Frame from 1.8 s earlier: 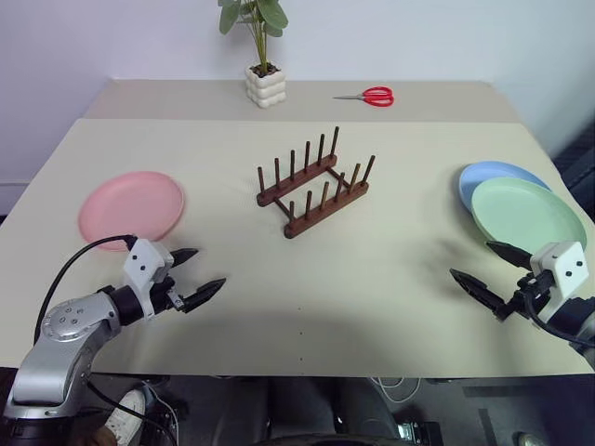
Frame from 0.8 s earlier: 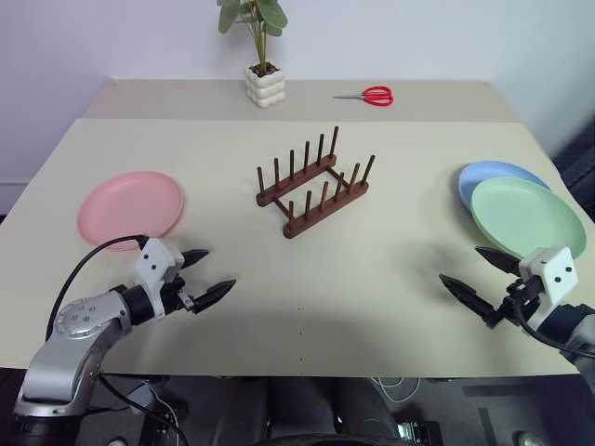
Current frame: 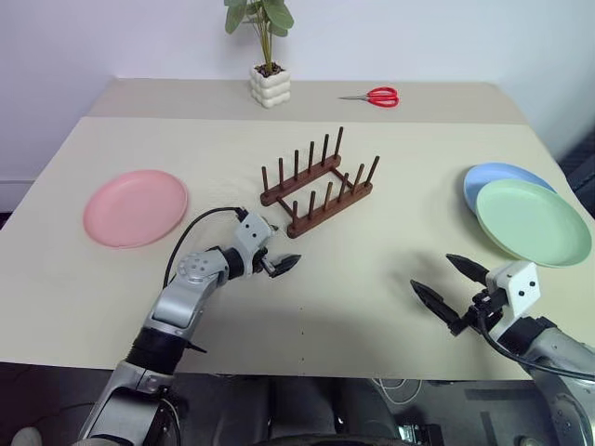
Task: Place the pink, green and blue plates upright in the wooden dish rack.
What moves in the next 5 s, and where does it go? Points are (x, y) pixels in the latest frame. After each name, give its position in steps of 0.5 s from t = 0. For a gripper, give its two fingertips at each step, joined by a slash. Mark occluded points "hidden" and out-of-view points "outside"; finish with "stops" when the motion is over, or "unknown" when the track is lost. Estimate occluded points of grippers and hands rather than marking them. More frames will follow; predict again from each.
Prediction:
wooden dish rack: (315, 189) (323, 189) (341, 203) (358, 217) (371, 229) (362, 229) (355, 230) (354, 230) (356, 230) (352, 218) (348, 205)
left gripper: (278, 229)/(301, 256) (297, 221)/(319, 242) (306, 231)/(323, 250) (316, 242)/(327, 259) (322, 249)/(328, 266) (313, 249)/(319, 267) (303, 246)/(309, 272) (295, 255)/(300, 279) (307, 278)/(308, 282) (306, 254)/(307, 257) (304, 237)/(306, 240)
right gripper: (445, 255)/(410, 280) (432, 256)/(397, 282) (436, 264)/(399, 289) (439, 273)/(402, 296) (442, 280)/(403, 302) (439, 281)/(402, 303) (438, 283)/(402, 304) (427, 284)/(406, 297) (411, 273)/(408, 276) (406, 252)/(403, 254) (401, 236)/(398, 238)

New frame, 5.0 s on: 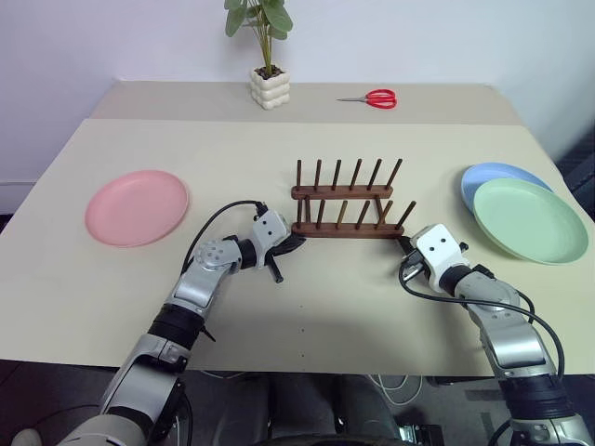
pink plate: (135, 208) (135, 208) (135, 208) (134, 208) (132, 207) (133, 206) (155, 191) (215, 119) (288, 81) (320, 91) (341, 88)
left gripper: (304, 237)/(306, 240) (239, 223)/(233, 234) (175, 210)/(159, 228) (128, 201)/(109, 225) (114, 204)/(97, 226) (103, 208)/(93, 221) (112, 190)/(110, 195) (158, 106)/(155, 110) (221, 56)/(216, 59) (255, 62)/(249, 65) (237, 38)/(209, 53)
right gripper: (401, 236)/(398, 238) (385, 249)/(383, 251) (368, 262)/(367, 265) (359, 271)/(358, 275) (363, 269)/(362, 273) (366, 258)/(366, 262) (368, 244)/(367, 248) (364, 167)/(345, 206) (332, 132)/(315, 188) (311, 159)/(310, 183) (324, 161)/(327, 170)

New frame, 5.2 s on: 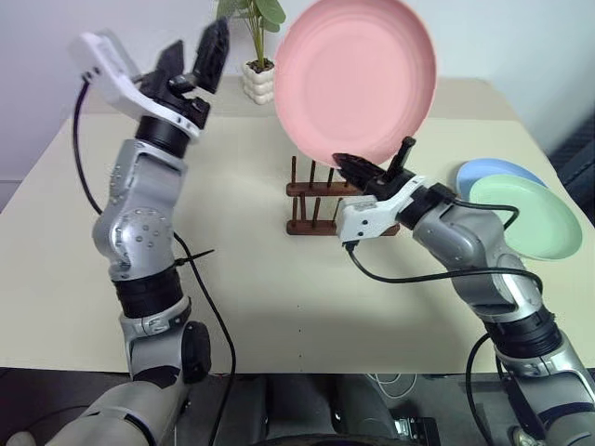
wooden dish rack: (345, 204) (345, 204) (342, 202) (342, 202) (342, 202) (342, 202) (342, 202) (342, 202) (335, 202) stops
pink plate: (355, 82) (376, 71) (401, 79) (417, 94) (413, 96) (411, 115) (419, 121) (417, 125) (411, 124) (401, 127) (394, 162)
left gripper: (224, 18)/(181, 40) (207, 21)/(167, 42) (220, 94)/(205, 108) (230, 170)/(260, 196) (244, 193)/(267, 224) (266, 222)/(283, 258) (280, 233)/(294, 272) (281, 234)/(295, 272) stops
right gripper: (333, 154)/(337, 164) (348, 145)/(351, 155) (377, 139)/(370, 148) (413, 137)/(391, 142) (422, 125)/(398, 128) (427, 120)/(405, 121) (436, 113)/(418, 112) (434, 116)/(416, 115) (429, 111)/(413, 110) (421, 113)/(405, 112) (423, 130)/(406, 128)

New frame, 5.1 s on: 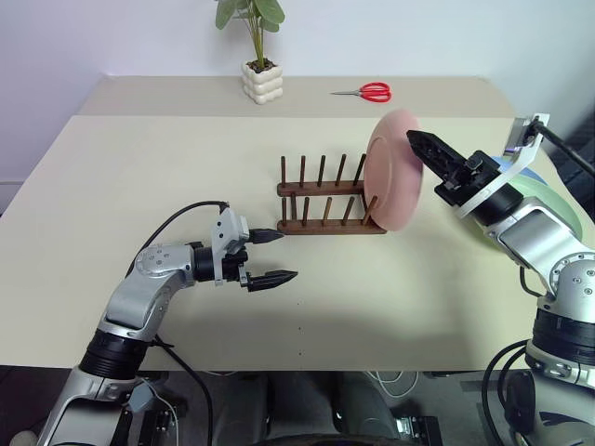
green plate: (523, 214) (523, 214) (523, 214) (523, 214) (539, 138) (559, 43) (450, 33) (349, 109) (347, 135) (344, 157) (342, 167)
left gripper: (284, 236)/(298, 273) (284, 235)/(298, 272) (287, 236)/(300, 274) (297, 237)/(309, 277) (294, 229)/(306, 269) (289, 219)/(303, 259) (279, 214)/(295, 253) (271, 217)/(288, 255) stops
right gripper: (424, 134)/(407, 132) (485, 98)/(456, 97) (554, 200)/(506, 224) (521, 228)/(486, 258) (519, 145)/(493, 163) (524, 42)/(500, 48) (434, 34)/(410, 38) (361, 112)/(340, 110) (357, 129)/(340, 127) (356, 141)/(338, 140) (366, 137)/(330, 136)

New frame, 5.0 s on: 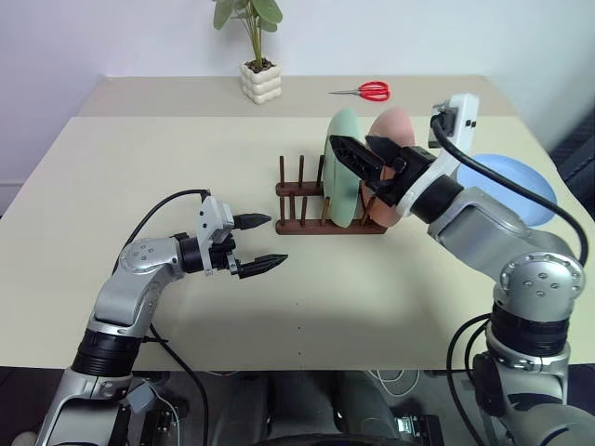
blue plate: (507, 190) (509, 192) (509, 191) (512, 189) (530, 150) (480, 12) (313, 53) (305, 104) (298, 141) (295, 164) (292, 183)
left gripper: (271, 218)/(288, 256) (277, 223)/(293, 262) (288, 230)/(302, 271) (298, 235)/(310, 278) (292, 235)/(304, 277) (277, 232)/(292, 272) (250, 227)/(267, 264) (240, 230)/(257, 265) stops
right gripper: (366, 137)/(330, 136) (484, 131)/(433, 154) (530, 168)/(490, 195) (497, 200)/(480, 219) (496, 162)/(484, 171) (456, 8)/(435, 12) (324, 52)/(298, 51) (314, 104)/(294, 103) (306, 133)/(288, 132) (302, 144)/(284, 143) (301, 142)/(279, 139)

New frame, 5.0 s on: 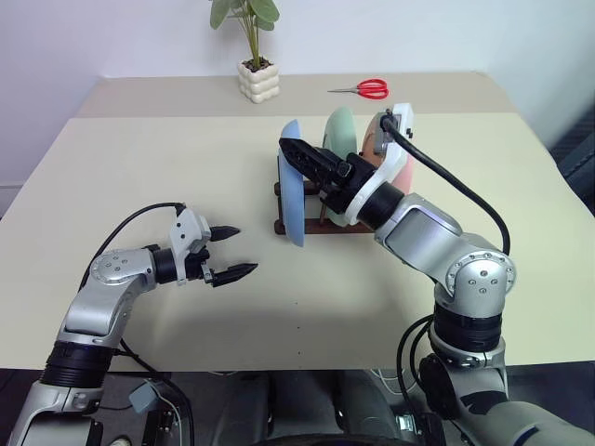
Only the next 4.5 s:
pink plate: (386, 165) (386, 165) (386, 161) (386, 157) stops
blue plate: (292, 183) (293, 183) (294, 173) (293, 163) (294, 155) (294, 158) (294, 162) stops
left gripper: (241, 230)/(258, 265) (243, 230)/(260, 265) (243, 230)/(261, 264) (243, 229)/(261, 263) (244, 229)/(261, 262) (244, 229)/(262, 263) (245, 229)/(263, 263) (245, 229)/(263, 262) (235, 227)/(254, 258) (206, 227)/(230, 254)
right gripper: (301, 142)/(279, 139) (299, 144)/(290, 145) (302, 135)/(292, 136) (301, 127)/(291, 128) (301, 121)/(291, 124) (309, 108)/(296, 110) (316, 95)/(300, 97) (384, 87)/(347, 92) (508, 156)/(466, 179) (507, 235)/(470, 253)

